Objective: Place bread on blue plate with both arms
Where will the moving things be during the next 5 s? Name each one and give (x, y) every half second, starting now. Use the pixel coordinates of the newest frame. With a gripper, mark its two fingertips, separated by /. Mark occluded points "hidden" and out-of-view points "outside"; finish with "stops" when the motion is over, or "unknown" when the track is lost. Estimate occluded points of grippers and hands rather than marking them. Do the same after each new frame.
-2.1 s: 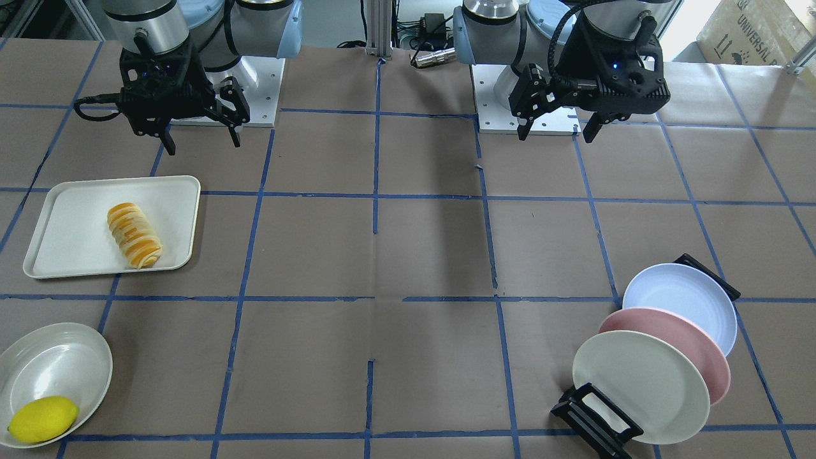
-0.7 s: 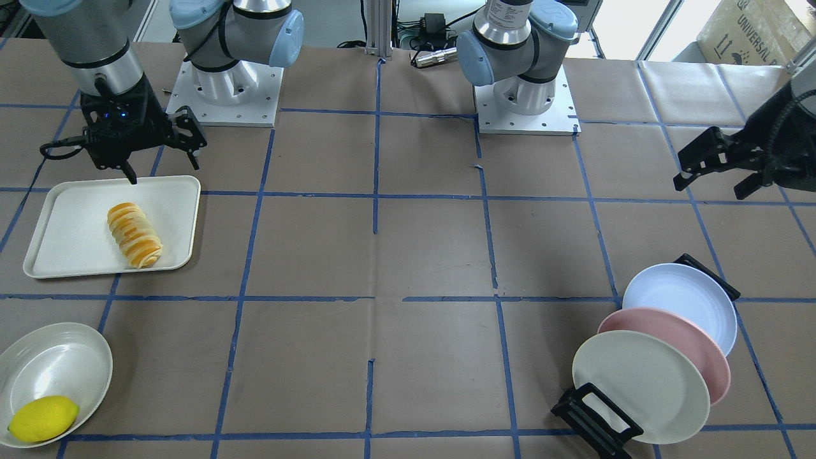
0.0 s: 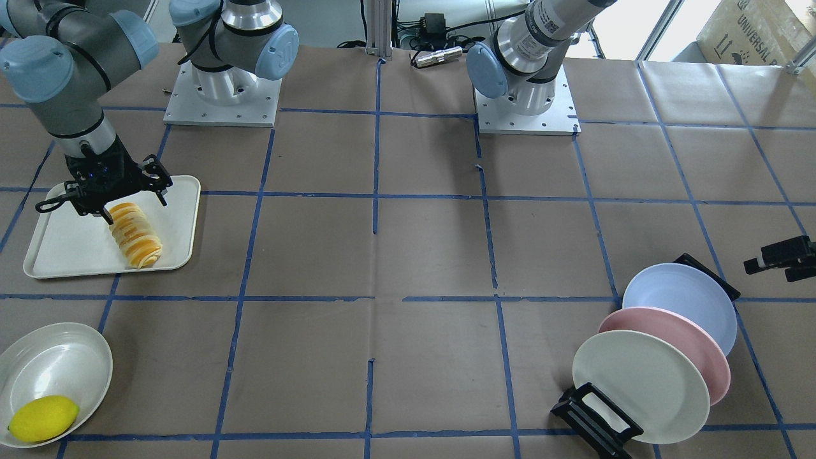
striped bread roll: (134, 235) (134, 235) (134, 235) (128, 239) (137, 229) (160, 207) (202, 190) (240, 176) stops
blue plate: (680, 312) (680, 312) (680, 312) (680, 312) (686, 312) (695, 313) (712, 287) (721, 254) (676, 207) (554, 207) (492, 226)
robot's left gripper: (783, 276)/(745, 269) (748, 304)/(721, 299) (728, 312)/(703, 307) (713, 314)/(697, 311) (716, 315)/(710, 314) (729, 315)/(724, 314) (748, 296)/(744, 295) (769, 254)/(763, 253) (721, 209)/(715, 207) (597, 210)/(591, 207) (511, 246)/(506, 243)
robot's right gripper: (163, 204)/(114, 221) (159, 216)/(113, 234) (158, 221)/(119, 237) (136, 228)/(114, 236) (120, 225)/(115, 226) (151, 194)/(145, 195) (221, 165)/(216, 165) (242, 155)/(235, 155) stops

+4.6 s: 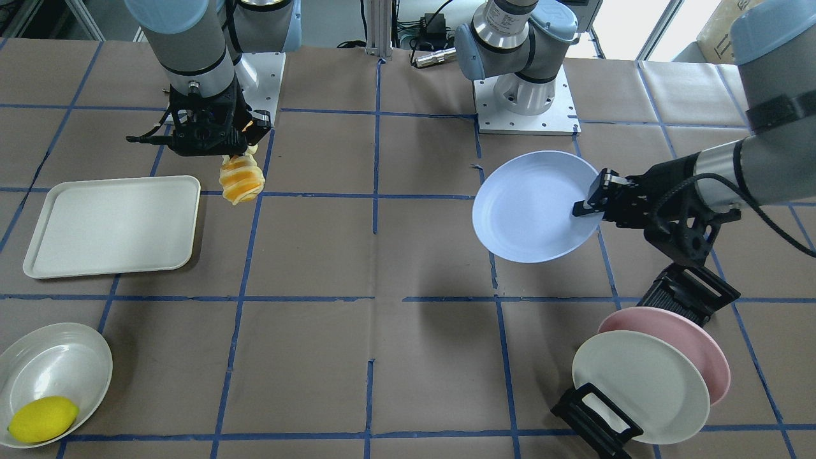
striped bread roll: (241, 176) (241, 176) (240, 176) (240, 176) (241, 176) (242, 176) (257, 189) (309, 233) (360, 278) (384, 291) (383, 288)
blue plate: (537, 207) (484, 230) (431, 253) (385, 274) (376, 284) (367, 294) (361, 301) stops
robot's left gripper: (582, 214)/(577, 210) (499, 253)/(494, 249) (439, 275)/(433, 273) (424, 276)/(419, 275) (413, 288)/(408, 286) (407, 293)/(402, 291) (426, 297)/(396, 291) (495, 267)/(450, 264) (559, 202)/(505, 200) (584, 176)/(524, 173) (588, 176)/(527, 173)
robot's right gripper: (241, 155)/(236, 155) (239, 155)/(234, 156) (240, 157)/(234, 157) (241, 156)/(234, 156) (241, 156)/(234, 156) (242, 156)/(234, 156) (247, 165)/(239, 166) (289, 220)/(280, 221) (355, 262)/(340, 266) (371, 279)/(349, 285) (362, 270)/(315, 283)

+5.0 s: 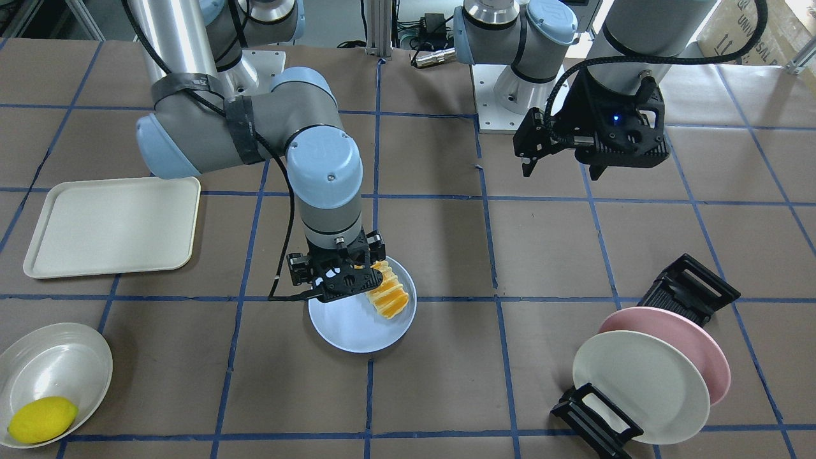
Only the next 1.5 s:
robot's right gripper: (362, 270)/(315, 283) (271, 232)/(211, 240) (224, 158)/(160, 161) (237, 152)/(178, 156)

